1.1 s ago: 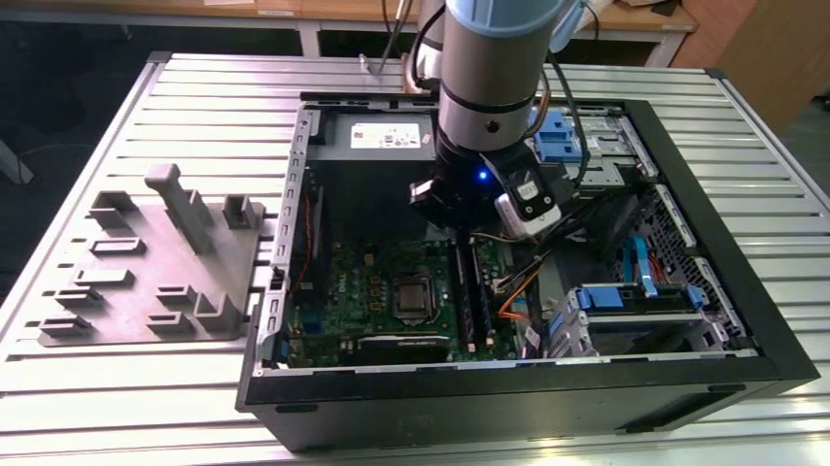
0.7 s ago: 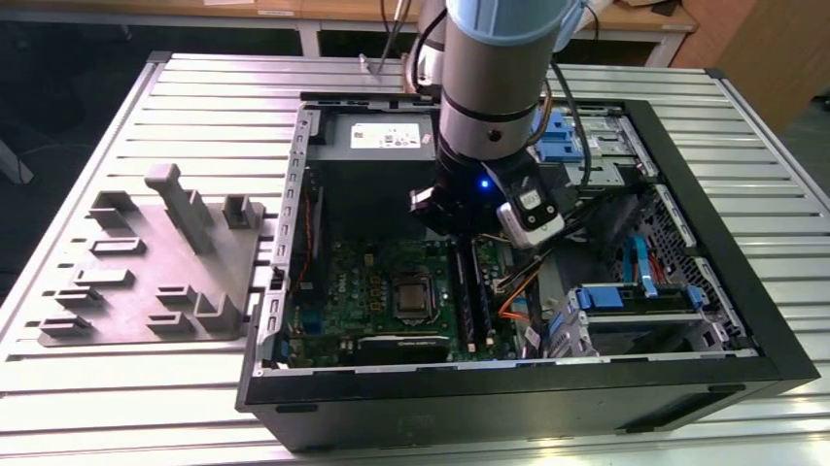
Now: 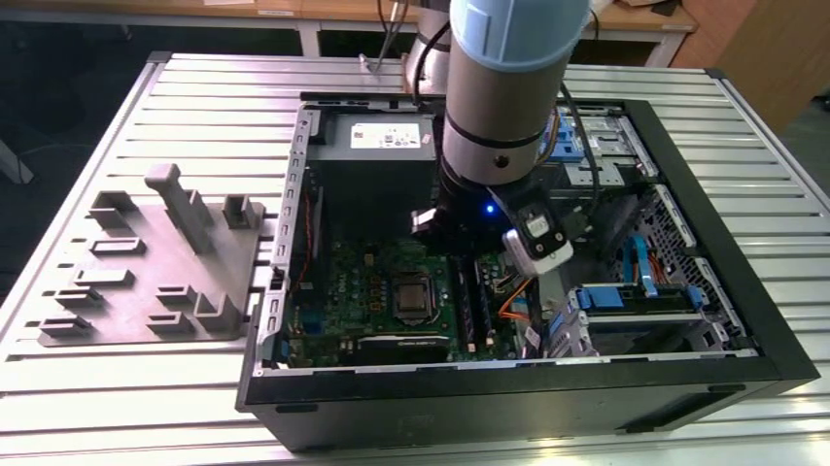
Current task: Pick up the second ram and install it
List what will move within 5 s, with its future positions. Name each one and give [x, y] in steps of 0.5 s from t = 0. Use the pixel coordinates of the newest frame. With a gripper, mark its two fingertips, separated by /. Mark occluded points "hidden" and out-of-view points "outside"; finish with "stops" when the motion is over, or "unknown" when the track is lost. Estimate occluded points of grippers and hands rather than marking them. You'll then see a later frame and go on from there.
gripper: [466, 266]/[466, 266] [468, 280]/[468, 280] [469, 291]/[469, 291] [470, 295]/[470, 295] [470, 298]/[469, 298] stops

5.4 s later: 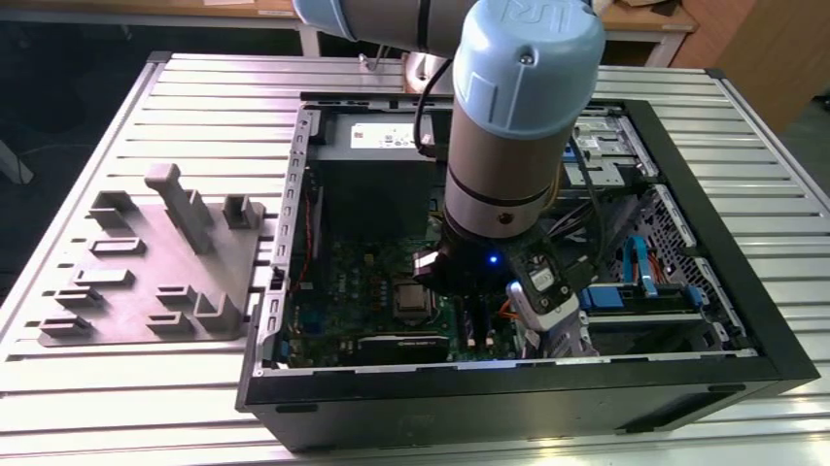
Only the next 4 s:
gripper: [468, 303]/[468, 303] [470, 297]/[470, 297] [471, 293]/[471, 293] [471, 292]/[471, 292] [471, 292]/[471, 292] [471, 291]/[471, 291] [470, 282]/[470, 282] [470, 273]/[470, 273] [470, 270]/[470, 270]

